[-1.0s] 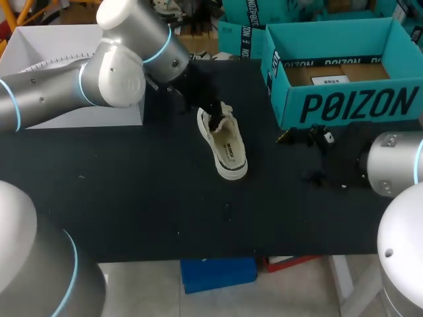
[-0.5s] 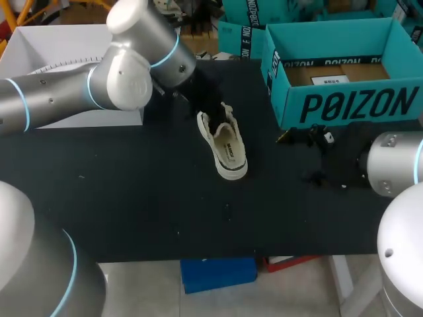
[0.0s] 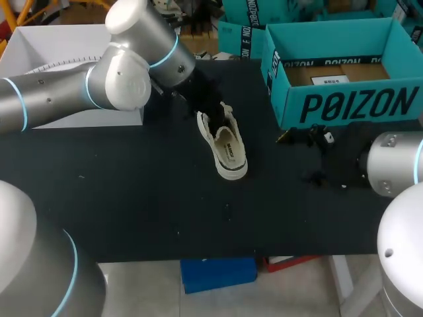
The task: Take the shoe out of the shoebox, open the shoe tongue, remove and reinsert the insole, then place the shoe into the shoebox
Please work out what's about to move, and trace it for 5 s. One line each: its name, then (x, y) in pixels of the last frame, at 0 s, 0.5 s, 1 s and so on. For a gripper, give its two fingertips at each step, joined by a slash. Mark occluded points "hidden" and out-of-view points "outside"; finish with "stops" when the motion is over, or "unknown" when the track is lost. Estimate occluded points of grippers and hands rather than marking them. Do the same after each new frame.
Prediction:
black and cream sneaker: (221, 137) (221, 137) (221, 137) (221, 137) (221, 137) (221, 137) (223, 126) (224, 111) (220, 84) (205, 38) (171, 6)
robot's left gripper: (225, 116)/(225, 116) (212, 106)/(202, 114) (210, 122)/(190, 132) (213, 130)/(198, 135) (216, 136)/(202, 141) (217, 138)/(205, 143) (216, 141)/(214, 141) (218, 123)/(217, 123) (212, 83)/(210, 84) (204, 36)/(203, 37) outside

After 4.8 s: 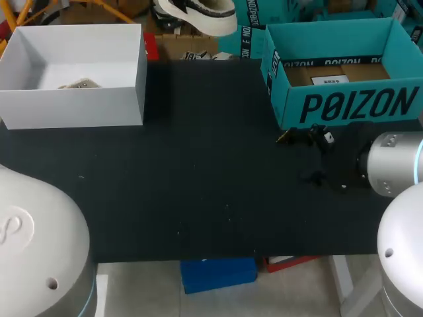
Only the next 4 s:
black and cream sneaker: (193, 9) (137, 1) (108, 12) (80, 23) (65, 37) (72, 56) (78, 69) (80, 72) (81, 72)
robot's left gripper: (187, 4)/(185, 5) outside/(128, 1) (74, 17)/(74, 18) (60, 27)/(60, 28) (73, 40)/(73, 41) (78, 60)/(78, 61) (83, 72)/(83, 73) (86, 75)/(86, 76) (87, 68)/(88, 78)

